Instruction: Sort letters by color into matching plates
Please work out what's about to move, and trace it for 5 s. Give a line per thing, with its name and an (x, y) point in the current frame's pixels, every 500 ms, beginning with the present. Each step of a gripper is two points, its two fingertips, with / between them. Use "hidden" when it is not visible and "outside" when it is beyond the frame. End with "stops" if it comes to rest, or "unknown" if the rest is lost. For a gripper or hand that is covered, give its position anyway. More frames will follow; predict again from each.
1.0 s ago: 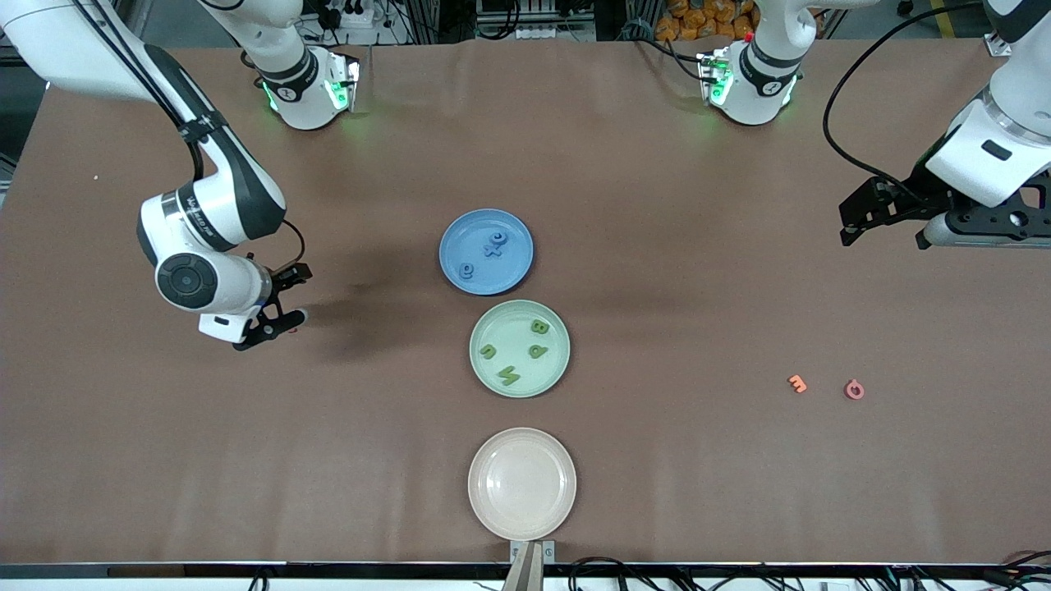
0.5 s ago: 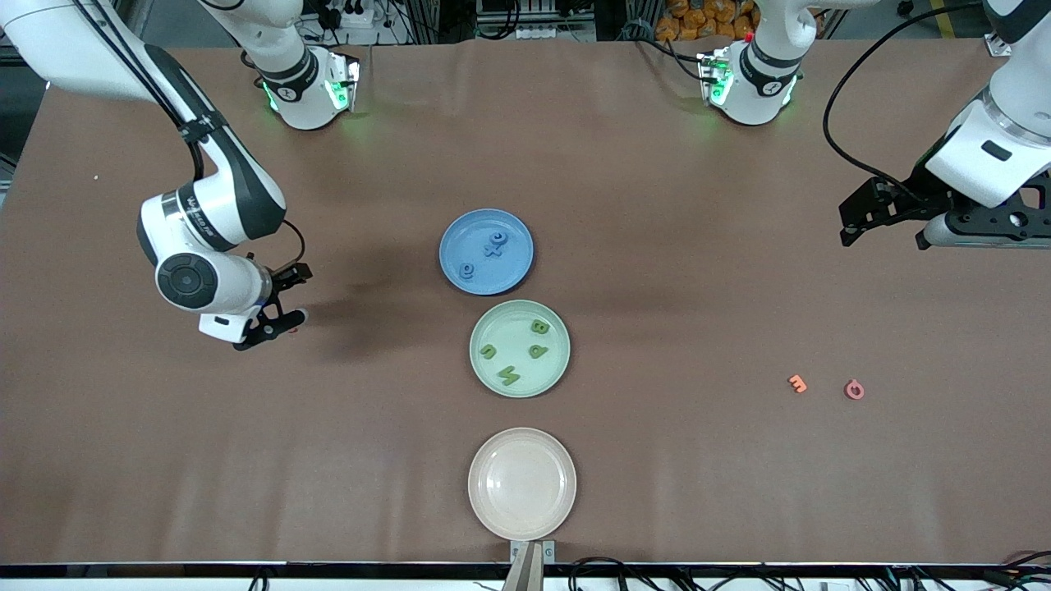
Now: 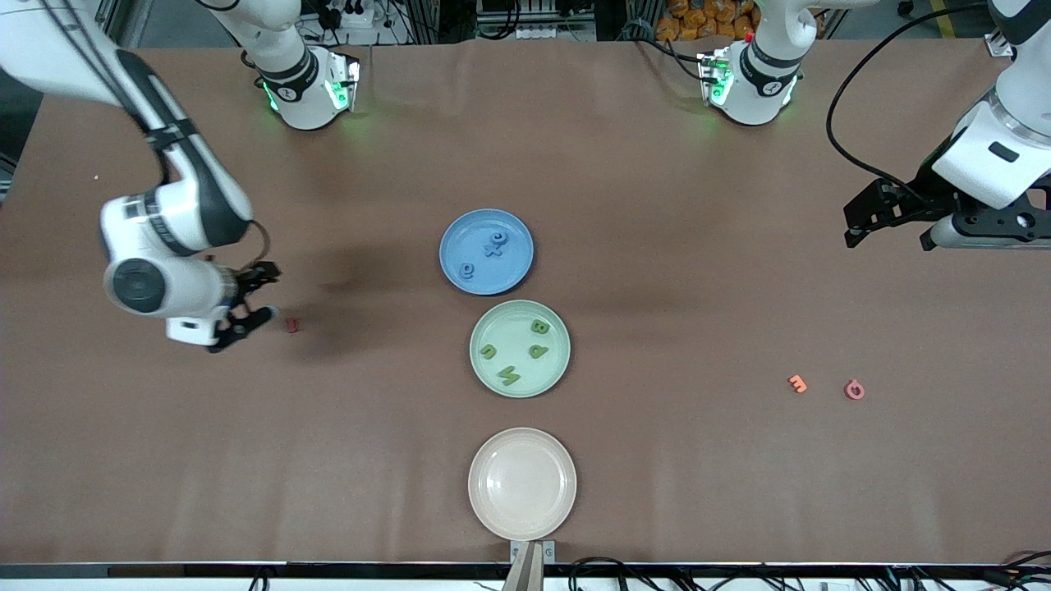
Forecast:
robot's right gripper: (238, 302)/(277, 278) (213, 303)/(250, 277) (221, 301)/(256, 275) (222, 301)/(253, 275) (228, 301)/(253, 278) (233, 301)/(254, 281) (234, 300)/(250, 285) (236, 297)/(245, 288) (259, 291)/(268, 283) (338, 275)/(349, 268) (440, 236)/(451, 232)

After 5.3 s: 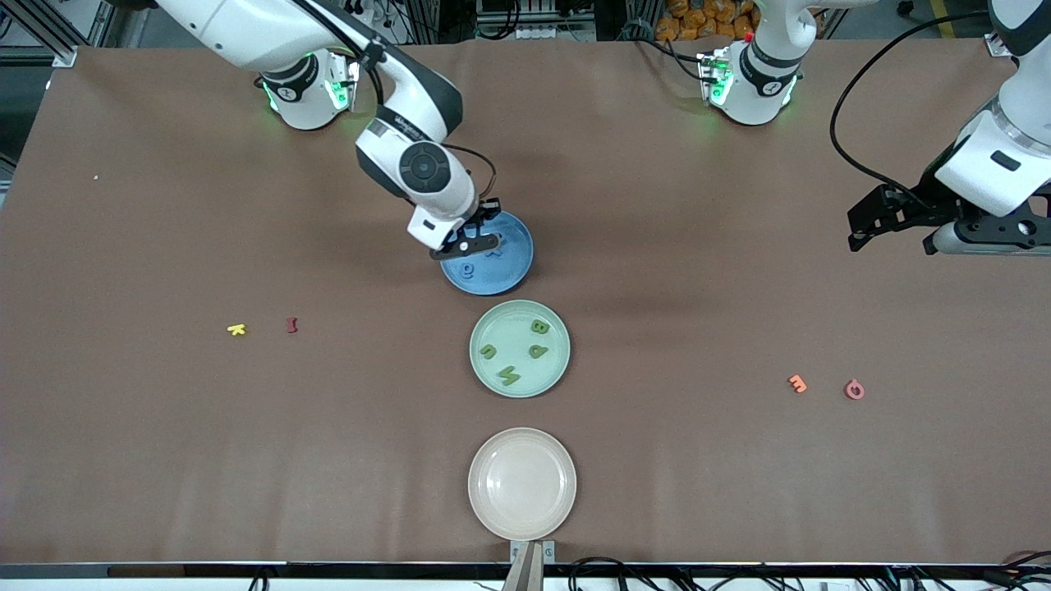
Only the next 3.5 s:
robot's right gripper: (469, 223)/(481, 220) (464, 229)/(487, 225) (423, 242)/(468, 239) (349, 212)/(407, 214) (181, 221)/(246, 211) (87, 234)/(155, 226) (61, 239)/(131, 233) (67, 222)/(135, 216)

